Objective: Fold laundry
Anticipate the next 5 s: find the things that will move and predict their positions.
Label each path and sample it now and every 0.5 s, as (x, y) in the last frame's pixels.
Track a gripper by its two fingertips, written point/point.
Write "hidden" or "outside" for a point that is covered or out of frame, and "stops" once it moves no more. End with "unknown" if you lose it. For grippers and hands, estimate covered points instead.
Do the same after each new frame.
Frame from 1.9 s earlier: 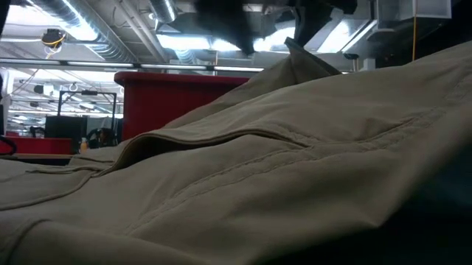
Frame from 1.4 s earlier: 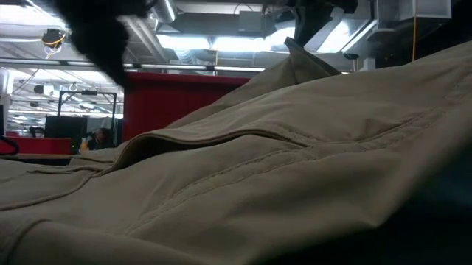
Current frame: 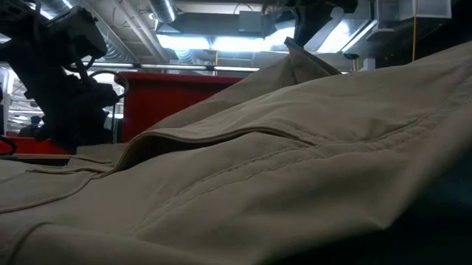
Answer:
khaki shorts: (247, 161) (249, 161) (249, 158) (248, 155) (241, 150) (232, 141) (232, 131) (232, 131) (232, 131) (232, 131) (225, 147)
robot's left gripper: (96, 166)/(107, 162) (90, 170)/(99, 164) (117, 151)/(118, 150) (112, 140)/(112, 139) (129, 65)/(129, 64) (99, 10)/(98, 9) outside outside outside outside outside
robot's right gripper: (298, 49)/(298, 48) (298, 49)/(298, 48) (302, 41)/(302, 41) (333, 44)/(332, 44) (330, 45)/(329, 45) (367, 15)/(366, 16) outside outside outside outside outside

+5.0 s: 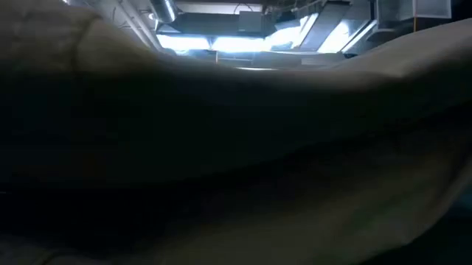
khaki shorts: (225, 147) (225, 149) (225, 149) (225, 150) (225, 151) (226, 148) (228, 135) (226, 141) (233, 157) (239, 160) (245, 164)
robot's left gripper: outside outside outside outside outside outside outside (8, 118)/outside outside outside outside

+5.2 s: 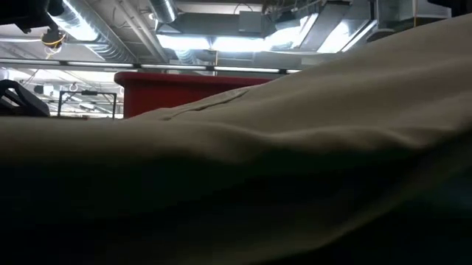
khaki shorts: (247, 165) (252, 169) (257, 173) (258, 174) (258, 174) (246, 163) (242, 160) (240, 158) (243, 160) (249, 164) (254, 168)
robot's left gripper: outside outside outside (23, 104)/outside (71, 103)/(51, 75) (61, 157)/(60, 153) (68, 156)/(62, 152) (81, 157)/(79, 154) (34, 171)/(29, 167) (23, 161)/(19, 147) (85, 137)/(84, 128)

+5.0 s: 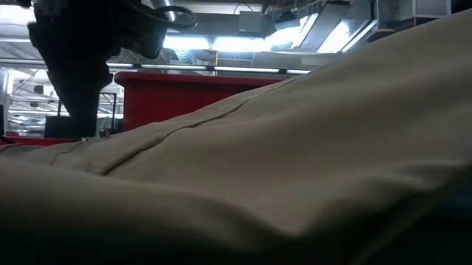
khaki shorts: (254, 168) (262, 171) (258, 168) (206, 107) (195, 107) (195, 107) (195, 107) (195, 107) (195, 107) (195, 107) (192, 103)
robot's left gripper: (85, 137)/(84, 128) (86, 186)/(84, 179) (70, 193)/(71, 187) (35, 131)/(34, 132) (41, 129)/(40, 130) (36, 128)/(36, 131) (27, 130)/(26, 131) (81, 124)/(84, 118) outside outside outside

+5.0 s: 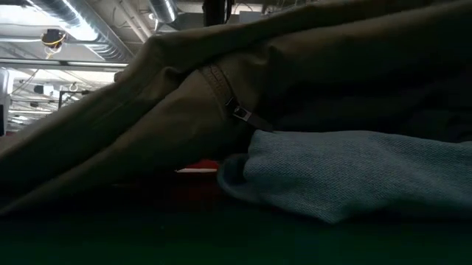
khaki shorts: (192, 103) (188, 103) (177, 107) (160, 103) (143, 100) (122, 108) (116, 113) (115, 122) stops
robot's left gripper: outside (257, 80)/(268, 62) (248, 93)/(258, 77) (134, 51)/(132, 31) outside outside outside outside outside outside outside
robot's right gripper: outside outside outside outside outside outside outside outside outside outside/(272, 5) (404, 29)/(332, 18)

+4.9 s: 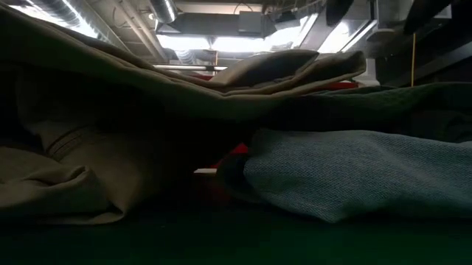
khaki shorts: (114, 124) (114, 124) (113, 122) (112, 120) (111, 118) (93, 115) (83, 135) (79, 149) (77, 154) stops
robot's right gripper: (408, 19)/(334, 15) (367, 61)/(311, 37) (321, 35)/(270, 1) (279, 102)/(236, 64) (223, 11)/(214, 2) outside (88, 35)/(89, 32) (102, 90)/(102, 86) (102, 88)/(106, 72) (111, 74)/(119, 57) (89, 56)/(95, 35)

